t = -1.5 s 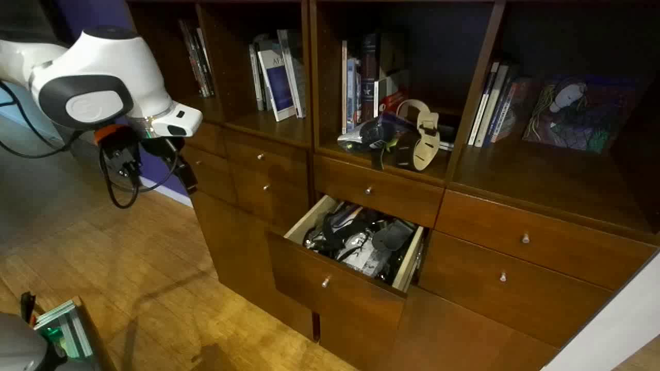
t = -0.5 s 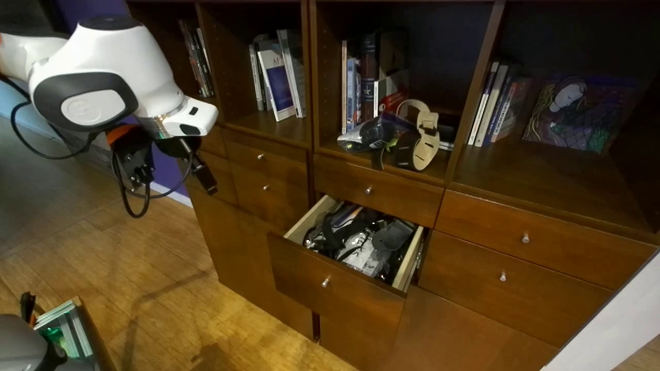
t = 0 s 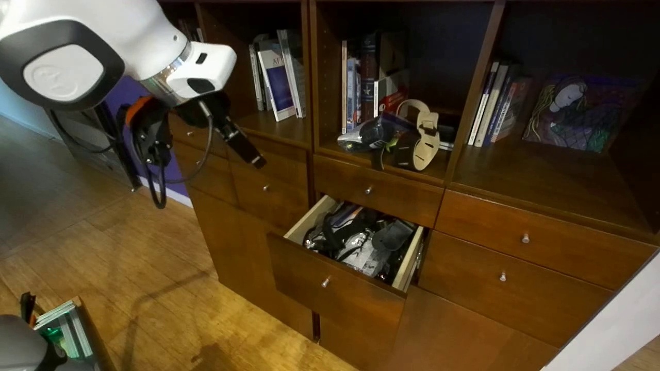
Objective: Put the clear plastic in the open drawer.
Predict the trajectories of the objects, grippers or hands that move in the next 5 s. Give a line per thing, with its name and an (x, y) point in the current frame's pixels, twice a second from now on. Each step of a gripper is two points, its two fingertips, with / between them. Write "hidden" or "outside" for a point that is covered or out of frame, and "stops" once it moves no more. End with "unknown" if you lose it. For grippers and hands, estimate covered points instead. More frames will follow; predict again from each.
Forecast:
clear plastic bag: (375, 132) (375, 132) (375, 132) (375, 132) (375, 132) (375, 132) (375, 132) (375, 132) (366, 131) (347, 130) (329, 129)
gripper: (262, 165)/(246, 143) (312, 133)/(289, 115) (311, 134)/(288, 116) (341, 125)/(316, 109) (382, 123)/(357, 103) (390, 131)/(368, 109) (400, 129)/(380, 107) (398, 127)/(388, 115) (390, 120)/(390, 120) (374, 112)/(373, 112) (341, 99)/(341, 98)

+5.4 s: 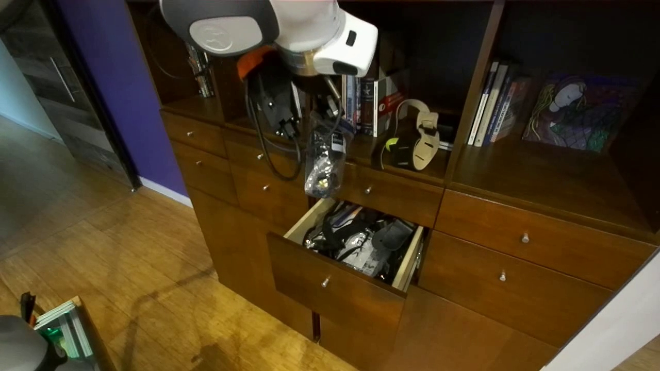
clear plastic bag: (328, 157) (312, 187) (322, 212) (338, 215) (355, 218) (359, 212) (363, 225) (369, 241) (372, 255) stops
gripper: (327, 118)/(326, 117) (323, 156)/(322, 155) (335, 183)/(335, 183) (354, 200)/(354, 199) (365, 191)/(364, 190) (367, 174)/(366, 173) (370, 194)/(370, 193) (387, 218)/(387, 217) (385, 244)/(385, 243) (382, 260)/(382, 259) (379, 263)/(378, 263)

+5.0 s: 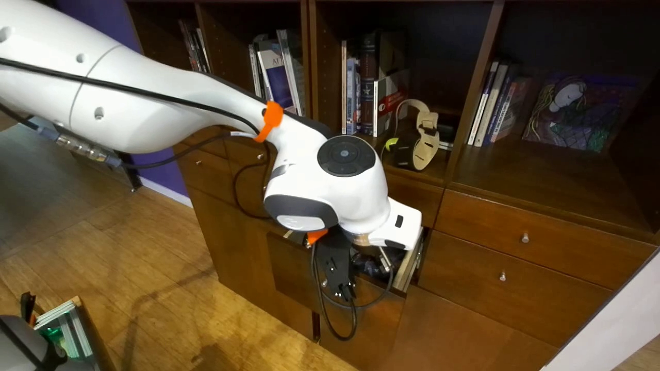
gripper: (379, 263)/(378, 263) (377, 270)/(377, 269) (376, 274)/(376, 273) (388, 278)/(377, 260) (394, 265)/(374, 235) (383, 258)/(365, 229) (380, 261)/(371, 245) (381, 259)/(381, 259) (376, 266)/(376, 265) (376, 271)/(375, 270) (383, 260)/(383, 259)

